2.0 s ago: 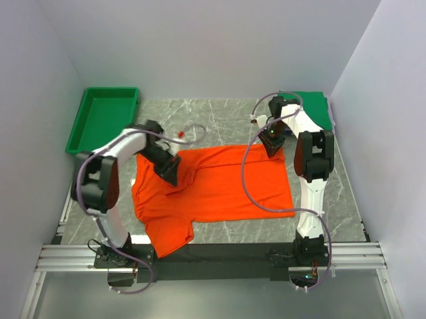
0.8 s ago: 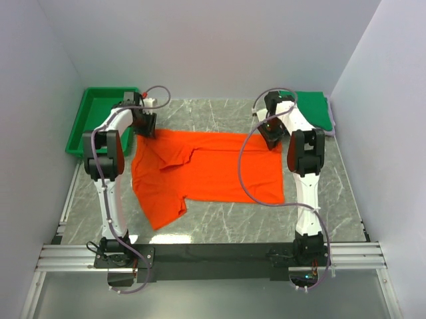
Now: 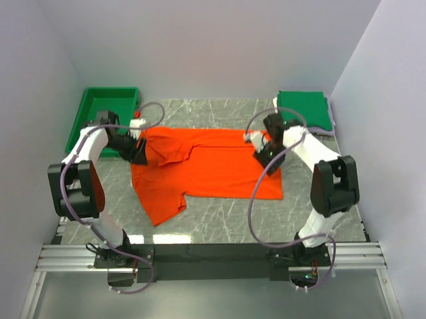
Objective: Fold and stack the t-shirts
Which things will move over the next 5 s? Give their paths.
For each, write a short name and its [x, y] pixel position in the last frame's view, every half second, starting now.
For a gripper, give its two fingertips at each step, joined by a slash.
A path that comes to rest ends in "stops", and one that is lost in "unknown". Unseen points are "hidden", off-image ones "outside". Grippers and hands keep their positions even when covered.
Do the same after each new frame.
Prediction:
orange t-shirt: [201, 167] [201, 167] [201, 167] [201, 167] [202, 173] [204, 166] [205, 161] [205, 158] stops
robot's left gripper: [142, 159]/[148, 164] [140, 172]/[146, 178] [139, 183]/[143, 192] [142, 193]/[142, 196] [140, 203]/[140, 203] [141, 186]/[141, 186] [142, 156]/[142, 156] [143, 150]/[147, 155] [145, 161]/[151, 169] [158, 179]/[162, 189] [159, 181]/[159, 182]
robot's right gripper: [269, 175]/[272, 172] [274, 201]/[277, 196] [277, 197]/[277, 197] [278, 197]/[278, 197] [284, 194]/[284, 194] [285, 183]/[285, 183] [279, 158]/[279, 158] [276, 153]/[276, 152] [280, 158]/[286, 153] [275, 166]/[279, 164] [275, 166]/[279, 164]

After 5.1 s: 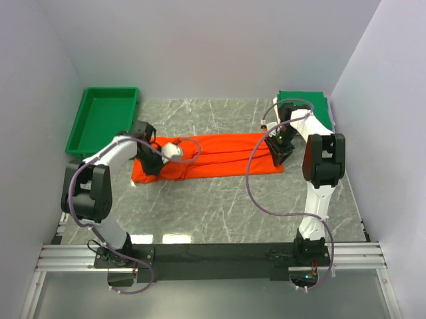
orange t-shirt: [206, 156] [206, 155] [206, 155] [206, 156] [206, 156] [206, 156] [206, 156] [208, 159] [211, 164] stops
robot's left gripper: [159, 175]/[159, 175] [165, 140]/[165, 140] [166, 132]/[166, 132] [167, 139]/[167, 139] [167, 164]/[170, 167] [170, 146]/[172, 148] [181, 153]/[185, 156] [163, 145]/[167, 147] [159, 158]/[161, 158] [167, 136]/[168, 136] [170, 121]/[175, 122]
robot's right gripper: [275, 166]/[279, 164] [276, 164]/[280, 162] [275, 163]/[280, 161] [275, 164]/[280, 162] [272, 158]/[278, 156] [266, 151]/[270, 149] [261, 155]/[265, 154] [264, 172]/[268, 171] [268, 177]/[273, 174] [268, 175]/[271, 173] [251, 203]/[253, 201]

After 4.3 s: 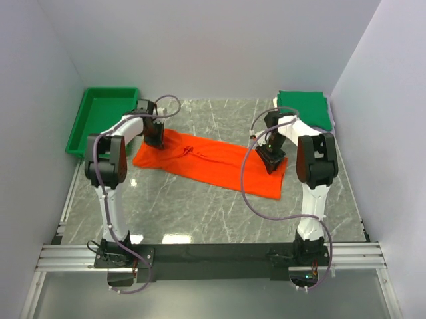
orange t-shirt: [212, 163] [212, 164] [213, 166] [215, 177] [212, 170] [208, 161] [208, 161] [206, 158] stops
robot's left gripper: [162, 148]/[163, 148] [173, 124]/[178, 125] [173, 125]/[177, 125] [177, 141]/[181, 141] [185, 129]/[188, 129] [182, 125]/[187, 126] [185, 134]/[189, 135] [188, 128]/[192, 128] [175, 128]/[188, 133] [164, 172]/[171, 188] [171, 200]/[172, 217]
robot's right gripper: [269, 173]/[272, 171] [252, 199]/[254, 197] [250, 178]/[252, 177] [248, 198]/[249, 198] [244, 186]/[247, 184] [243, 183]/[246, 181] [241, 181]/[244, 179] [240, 177]/[244, 175] [239, 178]/[244, 173] [234, 219]/[232, 206] [228, 223]/[226, 212]

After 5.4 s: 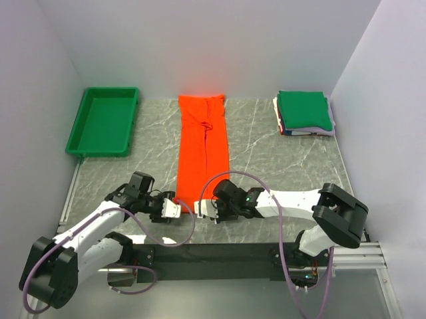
orange t-shirt: [203, 156] [203, 156] [202, 158] [201, 152] [202, 146] [202, 140] [202, 136] [202, 136] [202, 136] [202, 137] [202, 140]
robot's left gripper: [176, 203]/[174, 218] [179, 207]/[178, 212] [177, 213]/[177, 213] [176, 203]/[176, 203] [180, 170]/[180, 170] [182, 145]/[182, 145] [182, 136]/[182, 136] [177, 130]/[178, 137] [178, 139]/[182, 143] [185, 169]/[187, 168] [182, 185]/[184, 184]
robot's right gripper: [222, 215]/[221, 214] [222, 214]/[222, 214] [221, 213]/[221, 213] [222, 199]/[222, 199] [222, 168]/[222, 168] [220, 142]/[220, 142] [220, 133]/[220, 133] [221, 132]/[223, 125] [222, 140]/[224, 138] [221, 168]/[223, 168] [230, 183]/[233, 183]

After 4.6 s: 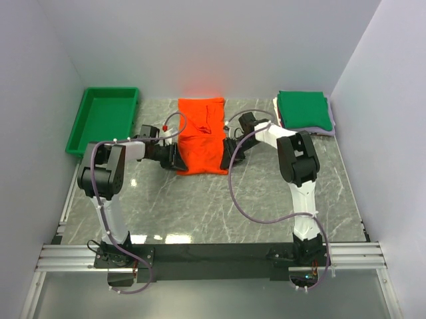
orange t-shirt: [202, 137] [203, 141] [204, 145] [204, 148] [204, 148] [204, 151] [204, 166] [204, 174] [203, 172] [203, 177] [206, 198]
robot's left gripper: [185, 170]/[188, 169] [178, 182]/[182, 183] [176, 181]/[179, 192] [184, 181]/[184, 191] [184, 182]/[184, 186] [184, 184]/[184, 184] [185, 198]/[185, 198] [181, 195]/[181, 195] [183, 152]/[183, 153] [183, 159]/[184, 160] [178, 172]/[180, 175]
robot's right gripper: [221, 169]/[223, 169] [233, 185]/[236, 185] [237, 191]/[239, 182] [232, 186]/[232, 176] [231, 188]/[230, 178] [231, 184]/[231, 184] [233, 200]/[233, 200] [235, 189]/[235, 189] [222, 153]/[222, 153] [225, 160]/[225, 160] [232, 178]/[232, 175]

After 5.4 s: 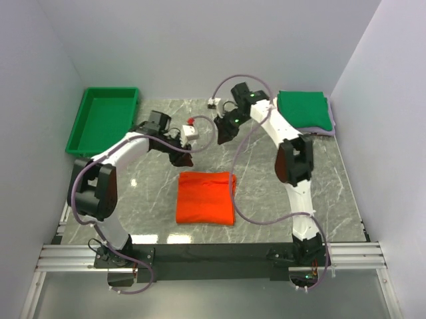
orange t-shirt: [206, 198] [206, 198] [206, 198] [207, 195] [207, 191] [208, 185] [208, 185] [208, 183] [210, 169] stops
robot's left gripper: [192, 158]/[193, 165] [204, 169]/[204, 177] [207, 179]/[207, 182] [210, 174]/[210, 174] [210, 171]/[210, 171] [209, 161]/[209, 167] [195, 137]/[197, 139] [201, 166]/[202, 166] [197, 145]/[197, 145] [204, 163]/[205, 162] [196, 166]/[196, 165]
robot's right gripper: [218, 145]/[219, 143] [210, 170]/[212, 169] [208, 175]/[209, 174] [208, 177]/[208, 177] [209, 177]/[209, 177] [227, 143]/[231, 141] [227, 149]/[229, 148] [218, 171]/[219, 172] [221, 145]/[222, 146] [208, 163]/[211, 164] [217, 167]/[219, 168]

